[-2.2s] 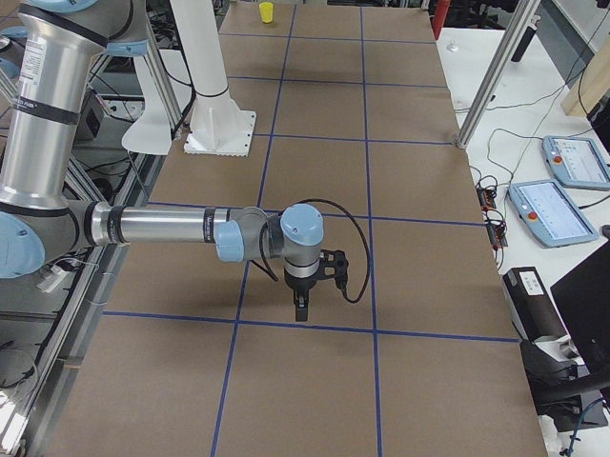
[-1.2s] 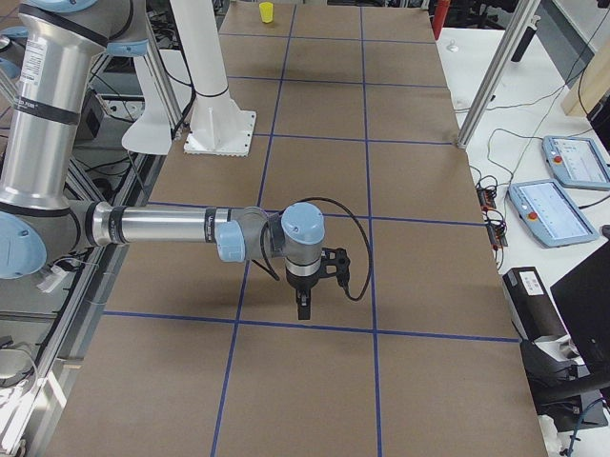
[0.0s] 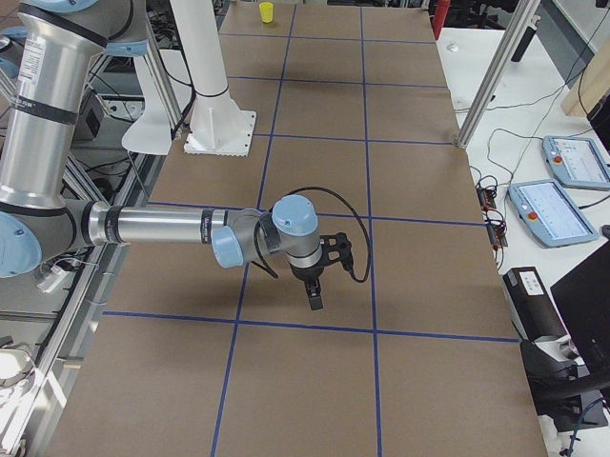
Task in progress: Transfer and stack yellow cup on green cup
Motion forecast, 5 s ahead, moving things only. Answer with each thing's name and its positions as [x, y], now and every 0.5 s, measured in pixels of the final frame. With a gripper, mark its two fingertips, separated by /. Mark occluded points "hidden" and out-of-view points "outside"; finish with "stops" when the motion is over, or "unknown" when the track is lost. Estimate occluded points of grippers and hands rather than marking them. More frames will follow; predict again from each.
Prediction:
robot's left gripper: outside outside outside outside outside outside outside outside [267, 5]/[279, 4] [262, 10]/[273, 8] [260, 11]/[271, 9]

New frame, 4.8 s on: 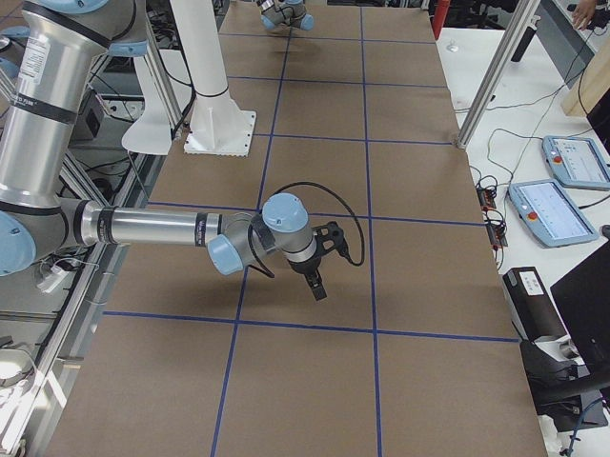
robot's left gripper: [260, 11]/[272, 9] [259, 11]/[270, 8] [257, 11]/[267, 7] [257, 11]/[266, 7] [260, 7]/[269, 5] outside outside outside outside outside [398, 24]/[399, 33]
robot's right gripper: [310, 266]/[321, 294] [311, 265]/[323, 292] [311, 264]/[323, 292] [311, 265]/[323, 292] [311, 265]/[323, 292] [313, 263]/[324, 291] [316, 261]/[328, 288] [317, 260]/[329, 287] [322, 255]/[334, 282] [338, 232]/[351, 258] [344, 217]/[358, 243]

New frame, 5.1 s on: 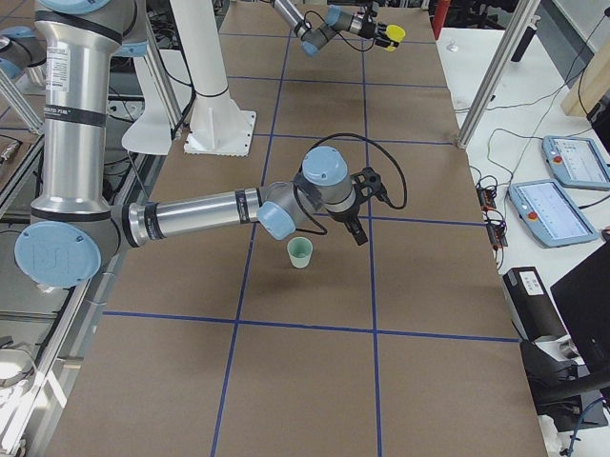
yellow cup: [393, 37] [369, 50] [347, 62] [340, 64] [334, 65] [329, 66] stops
robot's left gripper: [398, 35]/[397, 44] [378, 60]/[370, 67] [354, 69]/[339, 74] [338, 73]/[322, 75] [337, 75]/[321, 76] [336, 72]/[320, 74] [334, 71]/[318, 73] stops
robot's right gripper: [346, 213]/[360, 239] [355, 189]/[369, 214] [361, 153]/[373, 177] [354, 102]/[359, 127] [337, 71]/[337, 94] [322, 65]/[321, 87] [317, 58]/[317, 81] [319, 58]/[318, 81] [322, 62]/[320, 83] stops

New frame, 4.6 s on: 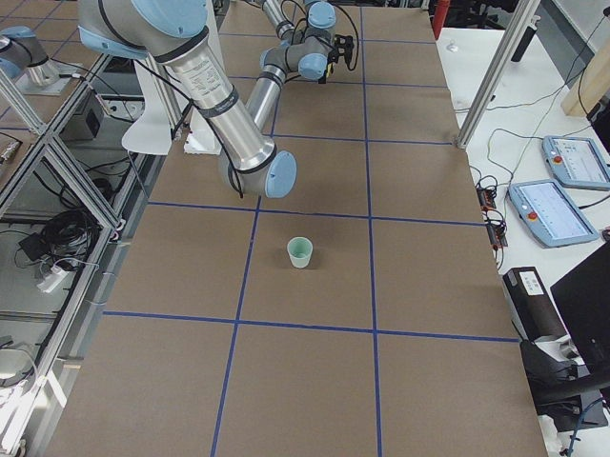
yellow cup: [325, 66] [325, 67] [324, 68] [328, 73] [342, 87] [357, 102] [368, 122] [376, 144] [370, 164] [352, 182] [330, 199]
robot's left gripper: [330, 73]/[314, 74] [330, 73]/[314, 74] [331, 72]/[313, 73] [333, 71]/[311, 73] [339, 71]/[317, 74] [348, 68]/[328, 73] [366, 60]/[350, 70] [375, 48]/[363, 61] [373, 26]/[364, 38] [362, 1]/[356, 13] outside/[345, 1]
robot's right gripper: [323, 63]/[322, 82] [322, 65]/[322, 80] [322, 73]/[322, 75] [323, 76]/[323, 77] [334, 84]/[334, 85] [355, 106]/[355, 106] [369, 128]/[369, 129] [377, 150]/[377, 150] [373, 172]/[373, 173] [359, 181]/[359, 182] [336, 201]/[336, 202]

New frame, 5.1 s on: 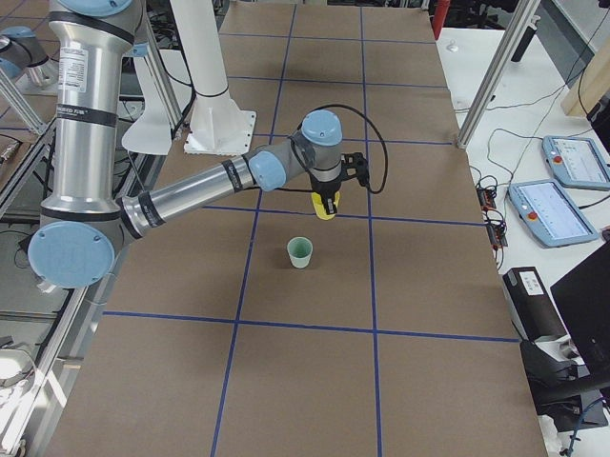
yellow cup: [325, 203] [309, 225] [302, 236] [300, 241] [300, 244] [300, 247] [299, 248] [299, 248] [299, 248] hidden hidden
robot's left gripper: outside/[342, 1] outside/[340, 0] outside/[339, 1] outside/[339, 1] outside/[338, 1] outside/[338, 1] outside/[336, 1] outside/[336, 1] outside outside outside
robot's right gripper: [328, 210]/[328, 211] [306, 234]/[306, 235] [303, 243]/[303, 244] [301, 245]/[301, 245] [303, 247]/[303, 248] [306, 243]/[307, 247] [312, 234]/[316, 255] [319, 257]/[326, 285] [312, 277]/[318, 309] [308, 285]/[312, 318] [307, 285]/[312, 318]

